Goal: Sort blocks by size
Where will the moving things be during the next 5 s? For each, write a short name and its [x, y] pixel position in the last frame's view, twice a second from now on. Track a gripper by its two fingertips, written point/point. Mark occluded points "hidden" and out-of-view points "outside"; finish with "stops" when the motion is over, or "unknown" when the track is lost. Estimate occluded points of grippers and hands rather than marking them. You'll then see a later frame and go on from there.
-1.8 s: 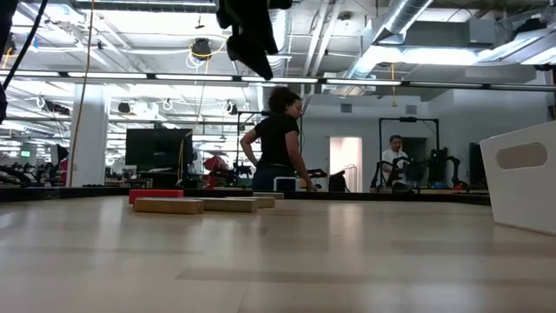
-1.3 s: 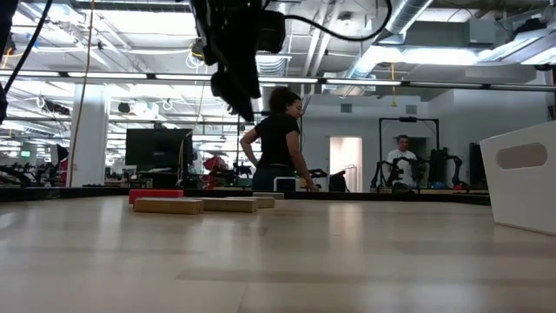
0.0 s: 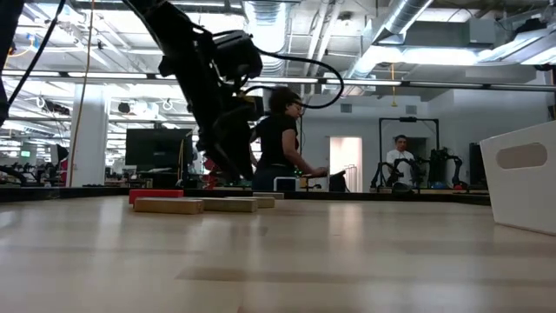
pale wooden block: [249, 202] [249, 202] [256, 177] [262, 151] [271, 115] [292, 32] hidden hidden hidden hidden hidden
robot's left gripper: [240, 179]/[251, 178] [241, 191]/[251, 189] [249, 202]/[257, 205] [244, 211]/[248, 211] [277, 117]/[279, 113] [293, 43]/[295, 39] [294, 10]/[297, 8] outside outside [282, 11]/[291, 3] [254, 72]/[265, 55]
robot's right gripper: outside outside/[530, 16] outside/[520, 18] outside/[521, 15] outside outside/[350, 19] outside/[327, 17] outside/[319, 14] outside outside outside

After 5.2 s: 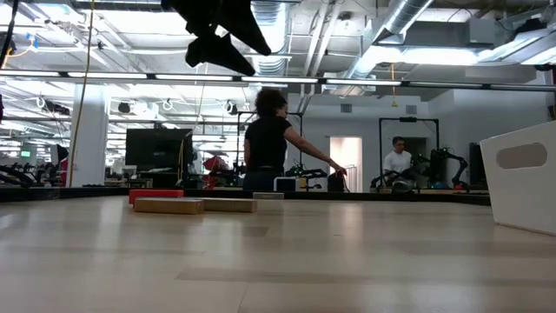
tan wooden block: [226, 204] [226, 204] [226, 204] [240, 187] [276, 142] [332, 40] hidden hidden hidden hidden hidden
brown wooden block: [169, 205] [169, 205] [169, 205] [165, 205] [156, 206] stops
robot's left gripper: [254, 72]/[267, 54] [225, 95]/[238, 81] [205, 126]/[206, 114] [217, 204]/[207, 211] [229, 202]/[225, 203] [328, 50]/[331, 42] outside outside outside [332, 22]/outside [253, 110]/[268, 79]

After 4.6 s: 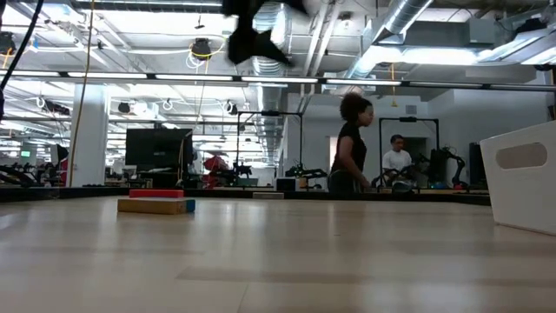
brown wooden block: [152, 206] [152, 206] [152, 206] [152, 206] [146, 207] [130, 208] [115, 209] [99, 209] [88, 209] [99, 209] [112, 209]
blue block: [163, 205] [163, 205] [163, 205] [163, 205] [159, 206] [148, 207] [136, 207] [122, 208] [113, 209] [124, 208] [141, 207]
robot's left gripper: [307, 51]/[323, 3] [253, 111]/[269, 80] [250, 111]/[262, 78] [188, 148]/[171, 134] [160, 192]/[132, 198] [146, 197]/[123, 201] [123, 198]/[93, 203] [108, 179]/[74, 183] [132, 180]/[104, 185] [130, 192]/[101, 203] [168, 175]/[157, 190]

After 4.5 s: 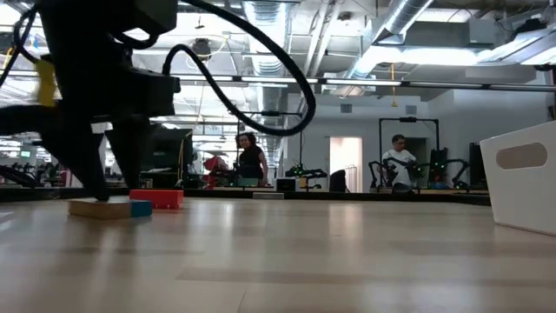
brown wooden block: [99, 209] [112, 209] [125, 209] [102, 211] [101, 211] [99, 212] [246, 115] hidden hidden hidden hidden
blue block: [124, 208] [141, 207] [158, 206] [162, 205] stops
robot's left gripper: [130, 192]/[101, 203] [168, 175]/[157, 190] [148, 184]/[131, 197] [126, 165]/[103, 171] [111, 197]/[74, 205] [92, 219]/[69, 225] [218, 142]/[212, 142] outside outside outside outside

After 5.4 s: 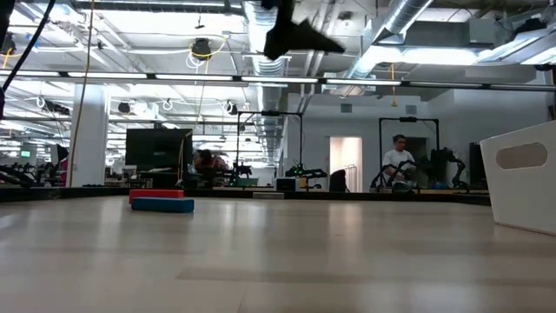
blue block: [162, 205] [162, 205] [162, 205] [159, 206] [175, 193] [273, 126] hidden hidden hidden hidden hidden
robot's left gripper: [348, 42]/outside [280, 109]/[297, 78] [252, 121]/[248, 93] [173, 193]/[139, 194] [165, 208]/[152, 210] [256, 147]/[255, 143] outside outside outside outside outside

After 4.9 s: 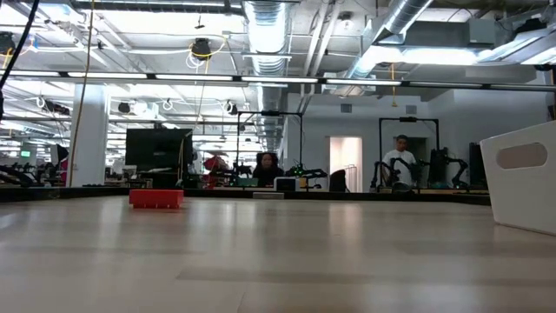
red block: [156, 198] [156, 198] [156, 198] [156, 198] [156, 198] [156, 198] [156, 198] [156, 198] [156, 198] [156, 198] [233, 104]
robot's left gripper: outside outside outside [307, 52]/[315, 14] [304, 64]/[319, 34] [299, 69]/[314, 39] [243, 92]/[248, 67] [176, 151]/[168, 135] [152, 186]/[140, 184] [150, 201]/[143, 201] [191, 170]/[191, 165]
robot's right gripper: outside outside outside outside outside outside outside outside outside outside outside/[532, 2]

